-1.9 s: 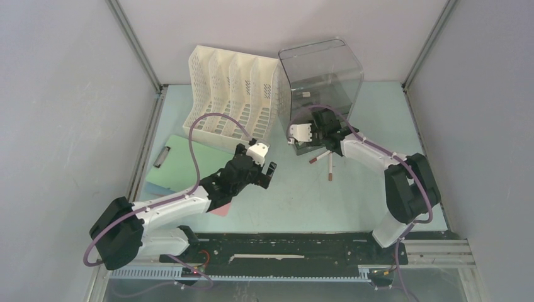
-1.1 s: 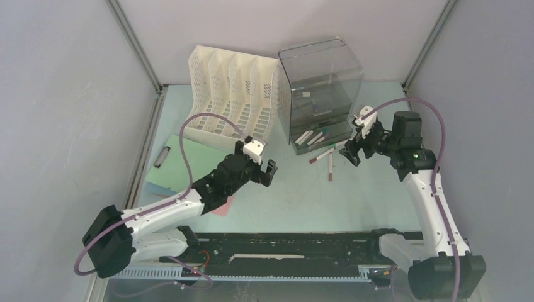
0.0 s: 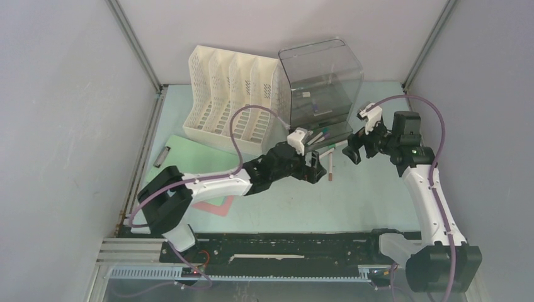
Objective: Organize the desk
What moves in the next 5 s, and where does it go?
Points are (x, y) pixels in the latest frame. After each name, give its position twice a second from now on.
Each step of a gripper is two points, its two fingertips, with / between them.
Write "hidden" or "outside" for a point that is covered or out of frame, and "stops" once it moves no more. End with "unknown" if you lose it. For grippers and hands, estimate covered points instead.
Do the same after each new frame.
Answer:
robot's left gripper: (306, 163)/(325, 171) (315, 162)/(337, 171) (322, 163)/(342, 173) (327, 167)/(338, 173) (332, 170)/(333, 171) (316, 175)/(316, 176) (309, 154)/(310, 154) (306, 144)/(306, 144) (306, 135)/(306, 136) (304, 133)/(307, 141) (288, 131)/(305, 150)
robot's right gripper: (344, 150)/(361, 135) (352, 143)/(373, 131) (355, 139)/(378, 129) (356, 139)/(378, 129) (355, 139)/(377, 129) (355, 139)/(376, 129) (355, 139)/(377, 129) (357, 139)/(379, 128) (357, 138)/(380, 128) (357, 139)/(379, 128) (348, 149)/(365, 133)

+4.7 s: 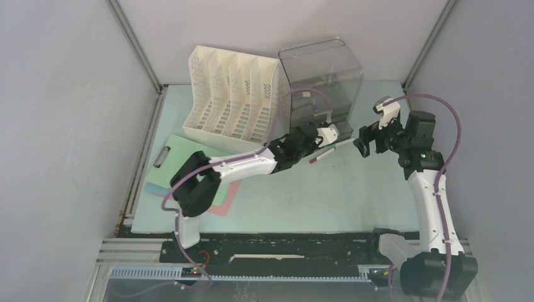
red-capped white marker: (321, 155) (321, 155) (321, 155) hidden hidden (321, 155) (322, 156) (323, 160) (325, 165) stops
robot's left gripper: (302, 132)/(308, 142) (278, 143)/(296, 161) (262, 151)/(282, 167) (243, 159)/(265, 170) (244, 166)/(265, 176) (246, 166)/(266, 177) (250, 167)/(270, 178) (254, 169)/(274, 180) stops
robot's right gripper: (355, 141)/(376, 129) (342, 164)/(352, 143) (331, 189)/(324, 166) (329, 184)/(321, 166) (327, 170)/(320, 153) (325, 163)/(322, 152) (322, 160)/(320, 154) (323, 161)/(322, 158) (323, 168)/(321, 164) stops

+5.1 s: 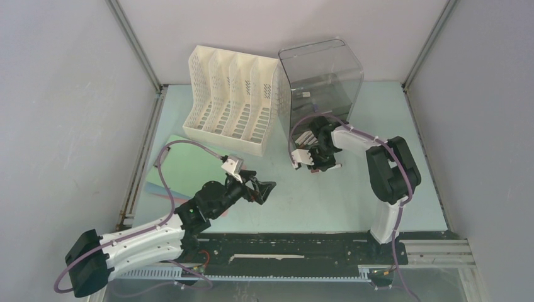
red-capped white marker: (326, 169) (325, 157) hidden hidden hidden hidden hidden (314, 140) stops
robot's right gripper: (323, 170)/(322, 168) (320, 160)/(319, 158) (318, 140)/(318, 138) (316, 133)/(316, 132) (315, 125)/(315, 124) (315, 126)/(316, 123) (315, 126)/(316, 123) (314, 123)/(317, 115) (315, 138)/(323, 118) (331, 159)/(330, 142) (343, 159)/(340, 148)

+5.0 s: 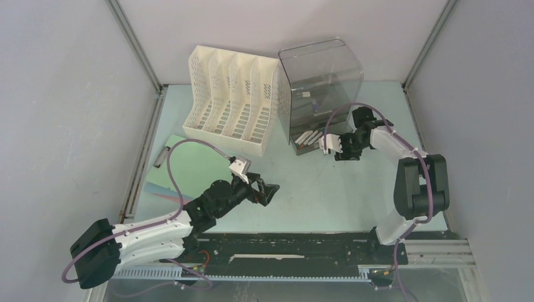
robot's right gripper: (343, 159)/(341, 147) (340, 153)/(338, 142) (341, 151)/(339, 141) (341, 151)/(340, 146) (341, 155)/(340, 151) (340, 148)/(339, 143) (341, 147)/(340, 141) (342, 149)/(341, 146) (342, 153)/(341, 150) (340, 160)/(340, 159) (335, 161)/(335, 160)

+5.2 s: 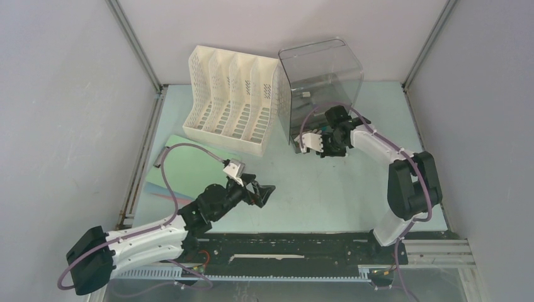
green-capped white marker: (335, 154) hidden hidden hidden hidden (315, 137) (315, 137) hidden hidden hidden hidden
robot's left gripper: (256, 175)/(274, 185) (253, 177)/(270, 187) (250, 178)/(268, 188) (250, 178)/(268, 188) (252, 179)/(270, 188) (272, 168)/(289, 178) (305, 162)/(314, 166) (313, 161)/(313, 161) (298, 142)/(307, 153) (304, 133)/(310, 140) (310, 138)/(310, 138)
robot's right gripper: (331, 155)/(331, 154) (322, 134)/(322, 133) (320, 131)/(320, 128) (320, 136)/(320, 132) (323, 143)/(324, 139) (338, 163)/(346, 142) (340, 165)/(350, 145) (347, 159)/(359, 141) stops

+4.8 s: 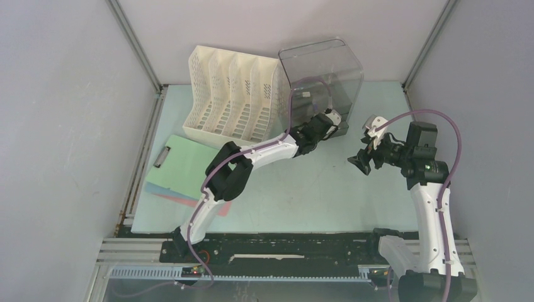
robot's left gripper: (308, 134)/(309, 135) (314, 140)/(314, 140) (314, 141)/(314, 141) (323, 147)/(323, 147) (318, 147)/(319, 149) (308, 132)/(315, 137) (303, 142)/(314, 153) (298, 136)/(314, 150) (247, 146)/(271, 154) (202, 156)/(223, 149) (177, 176)/(194, 161)
robot's right gripper: (349, 158)/(361, 140) (349, 158)/(361, 140) (349, 158)/(361, 140) (349, 158)/(361, 140) (350, 158)/(362, 140) (350, 158)/(362, 140) (350, 158)/(362, 141) (349, 161)/(361, 142) (332, 174)/(339, 149) (324, 176)/(332, 154) (322, 178)/(330, 157)

